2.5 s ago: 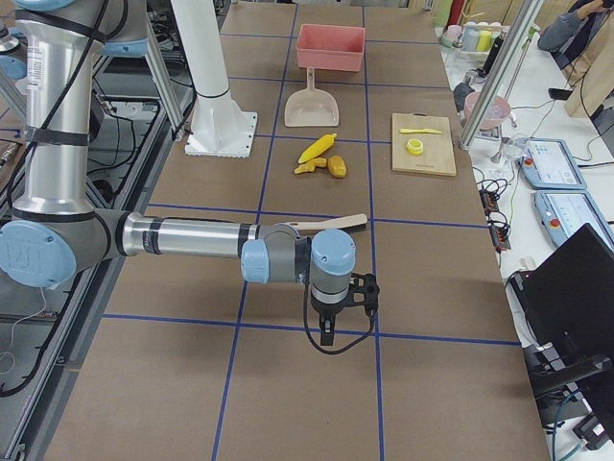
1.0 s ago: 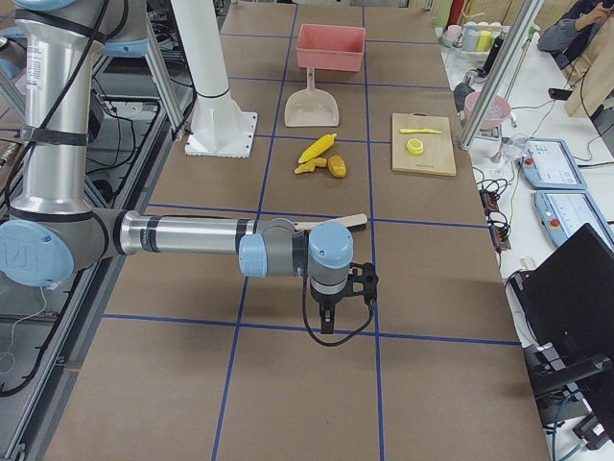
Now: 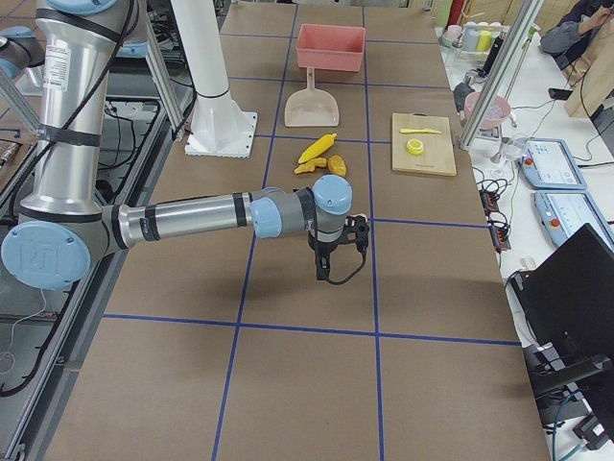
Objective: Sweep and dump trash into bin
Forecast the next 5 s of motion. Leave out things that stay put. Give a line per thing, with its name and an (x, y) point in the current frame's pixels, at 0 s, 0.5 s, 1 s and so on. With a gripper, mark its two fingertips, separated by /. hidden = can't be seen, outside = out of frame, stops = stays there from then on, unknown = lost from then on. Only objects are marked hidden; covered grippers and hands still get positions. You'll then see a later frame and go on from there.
beige hand brush with black bristles: (331, 224) (331, 224) (331, 224) (331, 224) (332, 223) (339, 220) (346, 217) (353, 211) (361, 191) (365, 176) (358, 175)
robot's left gripper: outside/(338, 5) outside/(340, 1) outside (362, 0)/(354, 7) (350, 26)/(335, 32) (337, 50)/(318, 55) (331, 69)/(312, 72) (328, 79)/(309, 81) (325, 83)/(306, 84) (324, 89)/(306, 90) (319, 92)/(309, 92)
robot's right gripper: (319, 247)/(320, 276) (308, 227)/(312, 252) (297, 217)/(301, 240) (292, 218)/(296, 238) (292, 226)/(293, 232) (295, 225)/(297, 232) (305, 221)/(307, 228) (312, 215)/(313, 222) (321, 189)/(322, 196) (326, 169)/(327, 177) (329, 166)/(329, 174)

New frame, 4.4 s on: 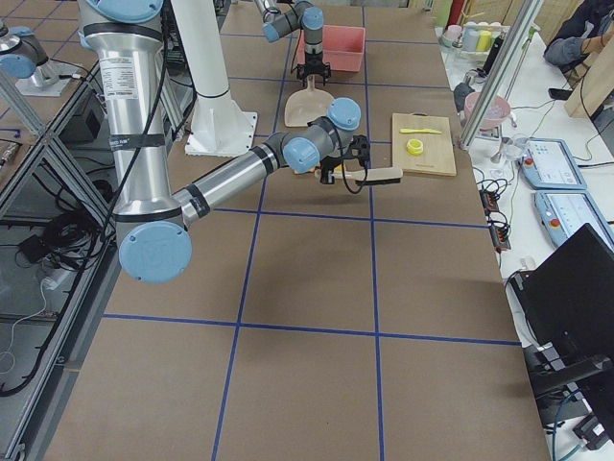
beige hand brush with black bristles: (366, 177) (359, 175) (352, 174) (345, 173) (339, 172) (332, 172) (330, 171) (328, 169) (329, 160) (329, 150) (330, 140)
beige dustpan: (312, 104) (314, 102) (316, 100) (318, 98) (324, 101) (330, 104) (333, 109) (335, 114) (334, 116) stops
yellow toy corn cob: hidden hidden hidden hidden hidden (318, 148) (318, 148) (318, 148) (313, 147) (308, 147) (304, 146)
robot's left gripper: (325, 88)/(306, 88) (322, 92)/(308, 92) (317, 92)/(308, 92) (320, 84)/(313, 84) (326, 78)/(320, 77) (332, 84)/(326, 84) (336, 91)/(329, 91) (336, 96)/(329, 96) (333, 100)/(326, 99) stops
robot's right gripper: (323, 174)/(324, 181) (331, 165)/(332, 173) (314, 166)/(314, 174) (299, 163)/(298, 171) (291, 161)/(290, 168) (288, 162)/(287, 169) (285, 165)/(284, 172) (285, 159)/(284, 166) (285, 147)/(284, 154) (284, 138)/(283, 144) (288, 125)/(287, 131)

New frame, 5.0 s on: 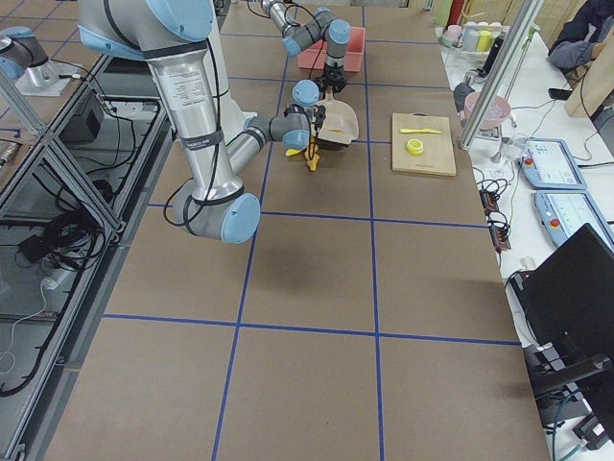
beige hand brush with black bristles: (330, 139) (341, 134) (332, 146) (320, 159) (309, 152) (299, 145) (304, 137) (309, 129) (320, 127) (335, 129) (342, 144)
beige dustpan: (331, 120) (331, 119) (331, 119) (331, 119) (330, 119) (329, 119) (329, 120) (328, 120) (329, 120) (330, 119) (339, 107)
yellow toy corn cob: (303, 146) (303, 146) (309, 143) (316, 140) (316, 139) (315, 137) (311, 137) (307, 137) (307, 135) (308, 132) (317, 118)
tan toy ginger root: (312, 157) (312, 157) (312, 157) (312, 157) (316, 151) (321, 145) (325, 135) (329, 126) (328, 123) (325, 126) (332, 115)
orange-brown toy potato: hidden (337, 124) (336, 125) (336, 127) (336, 127) (336, 128) (340, 126) (343, 124) (345, 123) (347, 122) (354, 109)
robot's right gripper: (289, 124)/(287, 130) (299, 117)/(297, 123) (300, 130)/(298, 137) (276, 137)/(274, 144) (255, 136)/(253, 142) (258, 121)/(256, 126) (264, 113)/(262, 118) (269, 105)/(267, 111) (276, 102)/(274, 108) (290, 102)/(288, 108) (311, 113)/(308, 119)

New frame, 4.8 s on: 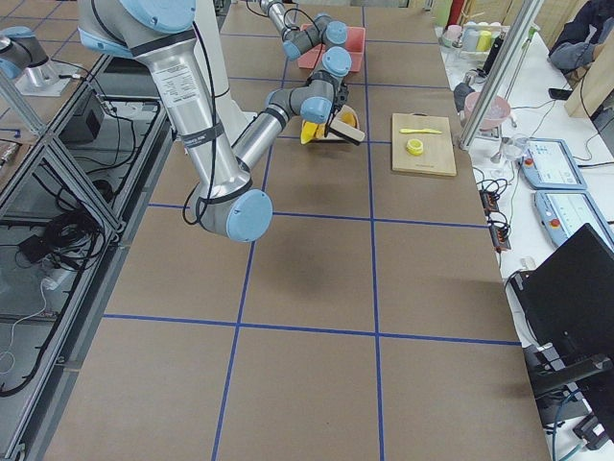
beige hand brush with black bristles: (343, 131) (340, 161) (337, 190) (334, 216) (330, 229) (326, 242) (324, 248) stops
beige dustpan: (331, 119) (349, 93) (367, 68) (380, 49) hidden hidden hidden (334, 0) (329, 2) (325, 4) (320, 7)
yellow toy corn cob: (309, 131) (327, 103) (345, 76) (359, 56) hidden hidden hidden (335, 3) (324, 6) (313, 9) (306, 14)
tan toy ginger root: (323, 127) (341, 100) (359, 73) (372, 54) hidden hidden hidden hidden hidden hidden (314, 11)
orange-brown toy potato: (347, 121) (361, 94) (375, 67) (386, 47) hidden hidden hidden hidden hidden hidden (323, 4)
robot's left gripper: (334, 106)/(328, 106) (342, 103)/(335, 103) (357, 78)/(350, 78) (372, 35)/(365, 35) (365, 0)/(359, 2) outside outside outside outside outside outside
robot's right gripper: (302, 104)/(299, 110) (317, 133)/(315, 140) (301, 177)/(300, 185) (291, 211)/(290, 218) (292, 230)/(291, 237) (295, 229)/(293, 247) (304, 226)/(300, 251) (323, 245)/(325, 272) (326, 279)/(335, 309) (306, 316)/(313, 351) (307, 320)/(313, 355)

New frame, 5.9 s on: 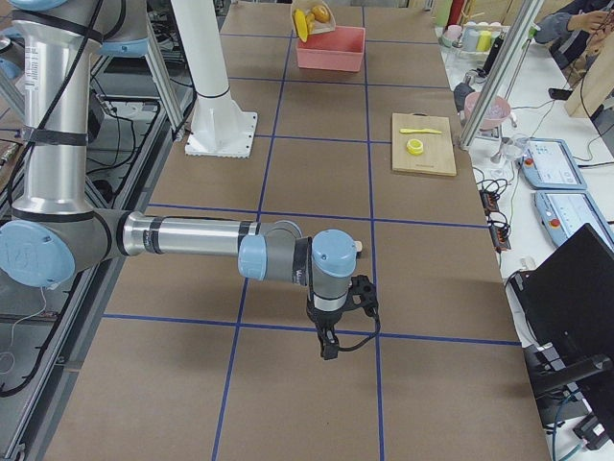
beige dustpan: (313, 16) (312, 16) (312, 15) (319, 12) (326, 8) (336, 6) (343, 14) (351, 21) (356, 30) (339, 52) (321, 74)
yellow toy corn cob: (300, 25) (320, 38) (339, 49) stops
tan toy ginger root: (310, 20) (317, 35) (323, 48) hidden hidden hidden hidden hidden hidden hidden hidden
orange-brown toy potato: (320, 13) (337, 33) (352, 51) stops
robot's left gripper: outside outside outside outside outside outside outside outside (342, 21)/(336, 22) (330, 50)/(323, 50) (317, 68)/(310, 67)

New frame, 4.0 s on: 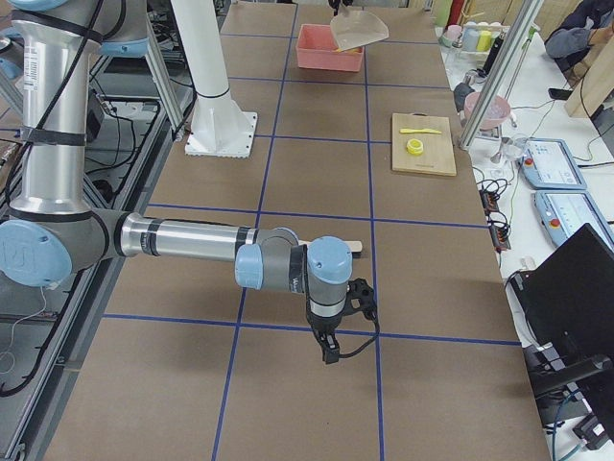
beige dustpan: (358, 28) (340, 50) (323, 72) (311, 88) (315, 91) (319, 93) (323, 96) (331, 98) (338, 100) stops
robot's left gripper: (343, 19)/(337, 20) (331, 48)/(324, 48) (318, 66)/(311, 65) (315, 80)/(308, 79) (315, 86)/(308, 85) (318, 87)/(312, 86) (329, 82)/(322, 81) (338, 84)/(332, 83) (342, 85)/(335, 84) (350, 81)/(333, 80) (358, 67)/(339, 67)
robot's right gripper: (317, 324)/(327, 358) (316, 323)/(326, 357) (313, 327)/(322, 361) (313, 328)/(322, 362) (313, 328)/(322, 362) (311, 331)/(320, 366) stops

